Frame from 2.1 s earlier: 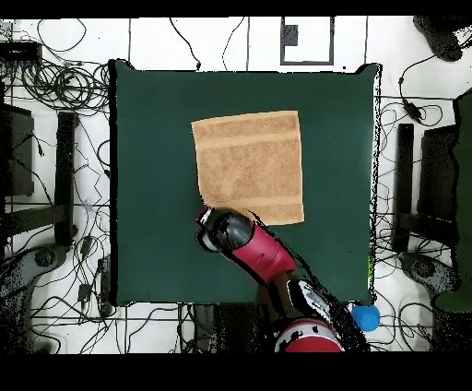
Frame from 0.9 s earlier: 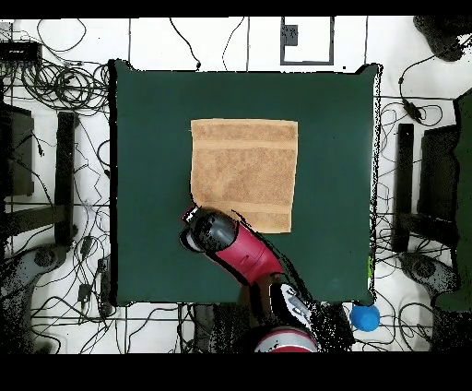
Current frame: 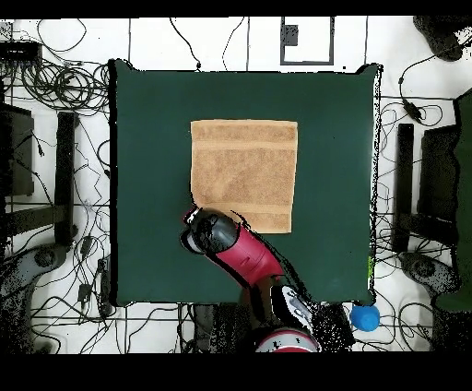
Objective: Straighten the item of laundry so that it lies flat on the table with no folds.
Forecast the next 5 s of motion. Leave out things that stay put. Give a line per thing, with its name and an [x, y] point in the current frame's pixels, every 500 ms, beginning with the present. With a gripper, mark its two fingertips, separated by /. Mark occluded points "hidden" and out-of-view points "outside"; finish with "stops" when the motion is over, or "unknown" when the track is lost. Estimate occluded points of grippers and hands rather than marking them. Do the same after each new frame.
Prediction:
gripper: [202, 225]/[202, 225] [202, 225]/[202, 225] [198, 220]/[207, 229] [197, 220]/[207, 231] [196, 221]/[206, 232] [212, 212]/[222, 221] [222, 203]/[233, 212] [223, 203]/[233, 211] [225, 201]/[236, 209] [231, 195]/[243, 203] [238, 189]/[250, 197]

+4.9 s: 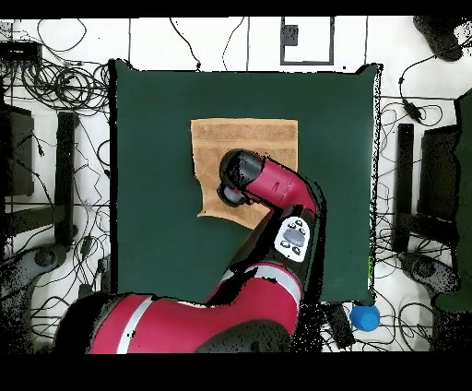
gripper: [237, 191]/[248, 199] [244, 183]/[255, 192] [248, 176]/[260, 184] [248, 176]/[259, 184] [247, 176]/[258, 184] [244, 178]/[255, 186] [244, 176]/[255, 185] [244, 176]/[254, 185] [244, 176]/[254, 185] [242, 175]/[252, 185] [233, 174]/[243, 184]

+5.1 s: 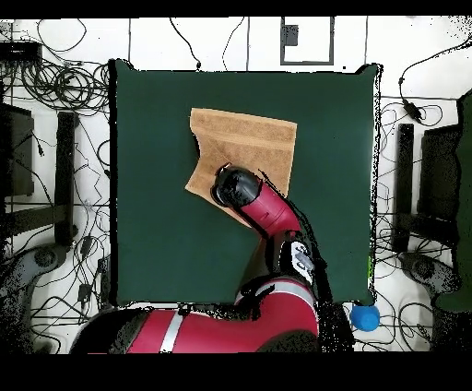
gripper: [231, 174]/[241, 184] [219, 176]/[227, 187] [216, 177]/[225, 188] [202, 187]/[211, 198] [205, 197]/[212, 208] [213, 201]/[222, 211] [214, 199]/[225, 207] [215, 198]/[225, 208] [220, 197]/[225, 209] [216, 199]/[221, 211] [214, 205]/[214, 205]

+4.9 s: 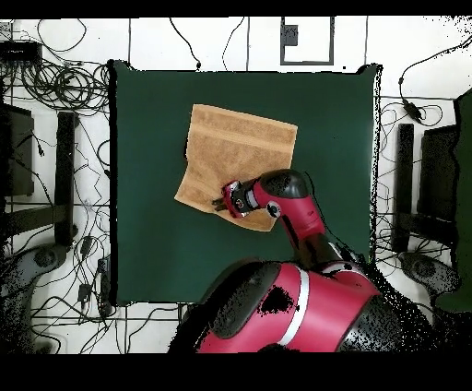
tan towel: [236, 167] [232, 167] [228, 170] [226, 182] [226, 186] [226, 187] [226, 187] [228, 186] [233, 181] [238, 173] [240, 169]
gripper: [216, 205]/[216, 205] [208, 206]/[208, 206] [201, 210]/[201, 210] [205, 226]/[205, 226] [209, 232]/[209, 232] [206, 226]/[212, 239] [207, 226]/[213, 238] [208, 228]/[216, 238] [221, 217]/[232, 225] [243, 195]/[254, 203] [238, 189]/[242, 202]

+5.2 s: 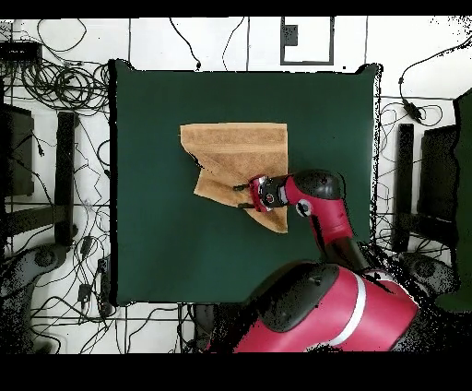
tan towel: [240, 169] [238, 168] [238, 167] [238, 167] [238, 167] [238, 167] [238, 167] [238, 167] [239, 167] [256, 162] [280, 150]
gripper: [236, 190]/[240, 203] [226, 190]/[229, 203] [207, 196]/[210, 209] [195, 201]/[197, 214] [190, 203]/[193, 216] [186, 205]/[193, 216] [194, 199]/[204, 208] [197, 197]/[207, 206] [208, 193]/[218, 201] [256, 172]/[267, 179] [294, 167]/[303, 172]

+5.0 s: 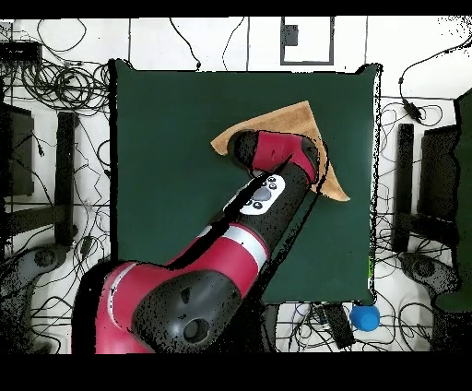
tan towel: [280, 150] [282, 149] [284, 148] [281, 150] [278, 157] [270, 164] [263, 176] [267, 184] stops
gripper: [299, 169]/[301, 171] [304, 170]/[304, 170] [295, 171]/[295, 171] [279, 182]/[279, 182] [262, 186]/[262, 186] [249, 203]/[249, 203] [257, 232]/[257, 232] [267, 227]/[276, 238] [267, 230]/[276, 241] [269, 222]/[279, 231] [268, 187]/[278, 195]

